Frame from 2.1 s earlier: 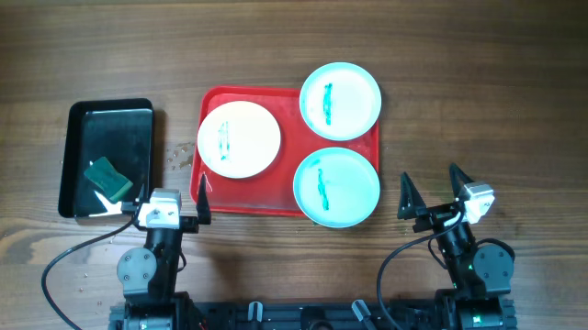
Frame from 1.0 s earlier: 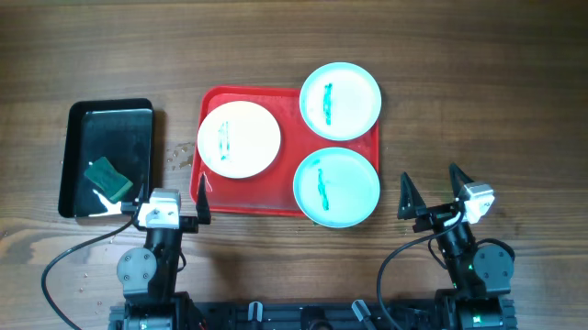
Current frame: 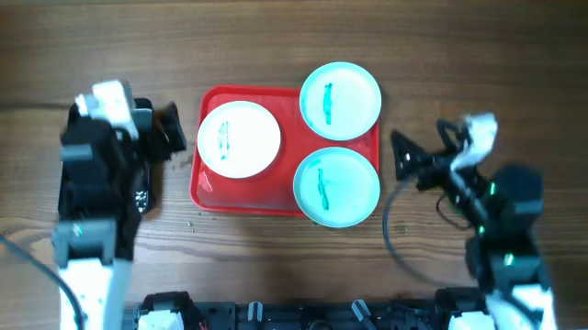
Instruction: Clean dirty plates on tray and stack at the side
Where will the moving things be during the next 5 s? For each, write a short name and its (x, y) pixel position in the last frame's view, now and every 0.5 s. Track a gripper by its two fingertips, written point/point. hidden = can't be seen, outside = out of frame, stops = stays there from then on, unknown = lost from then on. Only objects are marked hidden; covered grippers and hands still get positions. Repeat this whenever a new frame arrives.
green sponge: hidden (109, 179) (111, 182) (112, 184) (113, 184) (115, 180) (120, 173) (122, 173) stops
robot's left gripper: (119, 116)/(172, 106) (154, 117)/(195, 103) (101, 170)/(135, 137) (93, 172)/(122, 143) (95, 183)/(110, 168) (103, 188)/(115, 179) (97, 162)/(117, 147) (115, 173)/(128, 162) (122, 175)/(125, 172) (114, 174)/(125, 164) (126, 173)/(126, 173)
robot's right gripper: (393, 131)/(436, 120) (342, 79)/(377, 73) (273, 134)/(294, 129) (275, 134)/(287, 133) (278, 134)/(279, 134) stops

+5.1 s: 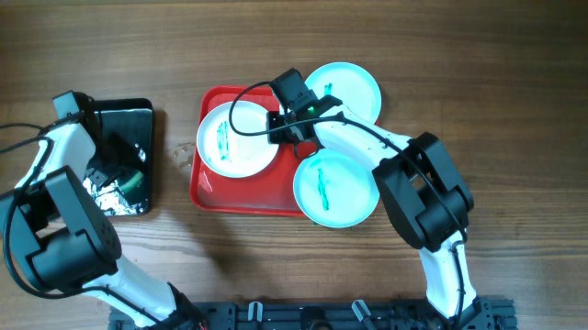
white plate: (239, 139) (240, 137) (243, 133) (247, 128) (246, 130) (245, 132) (244, 137) (243, 140) (242, 140) (248, 142) (264, 129)
green sponge: (125, 177) (157, 149) (198, 145) (239, 140) (238, 134) (236, 131) (232, 139) (241, 147) (239, 152) (201, 129) (187, 114)
robot's left gripper: (126, 174)/(127, 174) (196, 123)/(196, 123) (233, 140)/(233, 140) (241, 133)/(241, 133) (258, 155)/(258, 155) (225, 136)/(225, 136) (264, 138)/(265, 138) (243, 150)/(243, 150) (233, 128)/(233, 128) (205, 107)/(205, 107) (172, 105)/(172, 105)
robot's right gripper: (276, 132)/(276, 132) (280, 135)/(280, 135) (281, 134)/(281, 134) (285, 129)/(285, 129) (283, 131)/(284, 131) (281, 132)/(282, 132) (282, 131)/(282, 132) (281, 133)/(281, 133) (281, 131)/(282, 131) (281, 135)/(281, 135) (311, 120)/(311, 120)

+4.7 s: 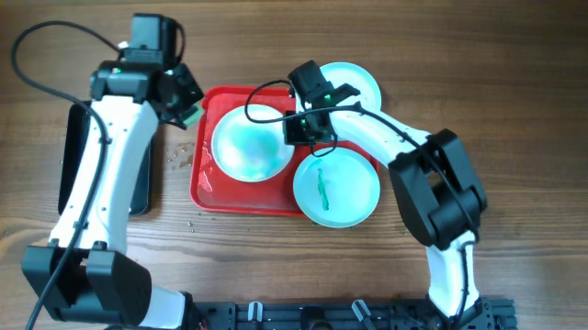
white plate: (253, 143) (272, 119) (312, 103) (366, 92) (420, 95) (433, 143) stops
light green plate: (336, 187) (336, 187) (336, 187) (336, 187) (336, 187) (336, 187) (336, 187) (336, 187) (332, 195) (273, 160) (264, 153)
green sponge: (188, 114) (186, 115) (191, 115) (200, 114) (207, 113) (207, 113) (211, 113) (214, 109) stops
robot's left gripper: (181, 101)/(181, 101) (180, 108)/(180, 108) (183, 106)/(183, 106) (186, 105)/(186, 105) (203, 103)/(203, 102) (203, 102)/(204, 102) (210, 103)/(210, 103) (211, 97)/(211, 97) stops
robot's right gripper: (292, 137)/(292, 138) (314, 117)/(314, 117) (308, 107)/(309, 107) (300, 128)/(300, 128) (476, 114)/(476, 114) (457, 160)/(471, 170) (398, 154)/(415, 158) (376, 188)/(388, 189) (377, 192)/(378, 192) (312, 159)/(312, 159) (285, 148)/(297, 149)

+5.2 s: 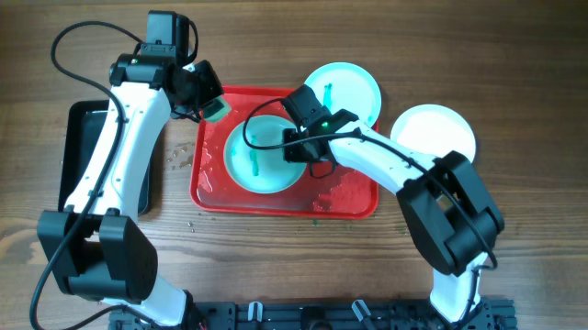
light green plate: (266, 154) (271, 156) (262, 159) (250, 161) (248, 161) (253, 159) (258, 157) (259, 155) (259, 152) (255, 148) (258, 146)
green sponge: (214, 108) (215, 110) (215, 111) (215, 115) (220, 128) (232, 145) (244, 161) (260, 163) (276, 163) (245, 148) (280, 155)
robot's left gripper: (211, 97)/(211, 97) (212, 100)/(212, 100) (212, 100)/(212, 100) (212, 107)/(212, 107) (217, 124)/(217, 124) (232, 146)/(232, 146) (252, 156)/(252, 156) (233, 151)/(233, 151) (280, 167)/(280, 167) (234, 142)/(234, 142) (288, 158)/(288, 158)
robot's right gripper: (289, 150)/(299, 150) (306, 147)/(319, 146) (302, 148)/(307, 147) (283, 157)/(288, 158) (281, 153)/(282, 153) (289, 145)/(289, 145) (293, 142)/(293, 142) (290, 142)/(290, 142) (295, 140)/(295, 140) stops

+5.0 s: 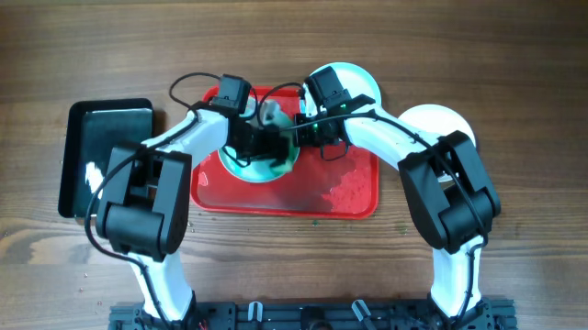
light green plate: (258, 146) (262, 141) (282, 133) (302, 107) (335, 109) (402, 131) (429, 139) stops
light blue plate: (340, 101) (340, 101) (340, 101) (340, 101) (340, 101) (340, 101) (340, 101) (332, 110) (293, 137) (269, 152) (266, 154)
green sponge: (283, 156) (202, 144) (152, 137) (150, 136) (153, 134) (171, 125) (189, 121) (197, 121) stops
robot's left gripper: (285, 153)/(285, 153) (185, 123)/(185, 123) (144, 129)/(144, 129) (143, 128)/(143, 128) (143, 128)/(143, 128) (164, 118)/(164, 118) (178, 111)/(178, 111) (193, 110)/(193, 110) stops
robot's right gripper: (295, 138)/(296, 138) (294, 145)/(295, 145) (321, 119)/(321, 119) (314, 110)/(315, 110) (423, 103)/(423, 104) (471, 154)/(471, 154) (408, 89)/(432, 96) (356, 136)/(365, 138) (327, 164)/(333, 163) (299, 126)/(319, 113) (276, 137)/(289, 125)

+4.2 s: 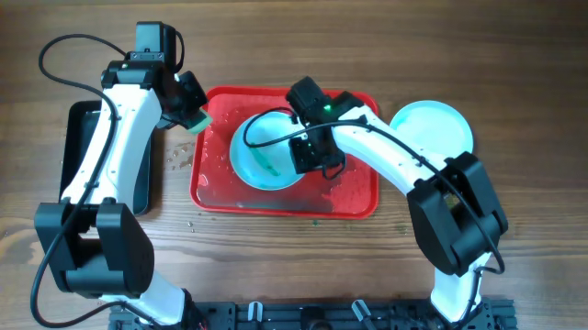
light blue plate: (271, 150) (268, 153) (265, 155) (262, 157) (261, 156) (260, 155) (260, 153) (263, 145) (263, 138) (264, 144) (263, 145)
green sponge: (197, 121) (197, 121) (197, 121) (197, 121) (213, 133) (229, 145) (245, 156) (250, 155) (250, 140) (262, 140) (248, 148)
robot's left gripper: (193, 110)/(193, 110) (193, 110)/(193, 110) (193, 110)/(193, 110) (193, 111)/(193, 111) (193, 113)/(193, 113) (223, 128)/(223, 128) (251, 149)/(251, 149) (258, 148)/(258, 148) (248, 142)/(248, 142) (256, 123)/(256, 123) (273, 167)/(273, 167)
robot's right gripper: (298, 165)/(316, 162) (289, 137)/(306, 122) (281, 132)/(284, 130) (296, 158)/(303, 158) (292, 145)/(299, 144) (298, 148)/(298, 148) (297, 147)/(298, 147) (302, 140)/(302, 140) stops

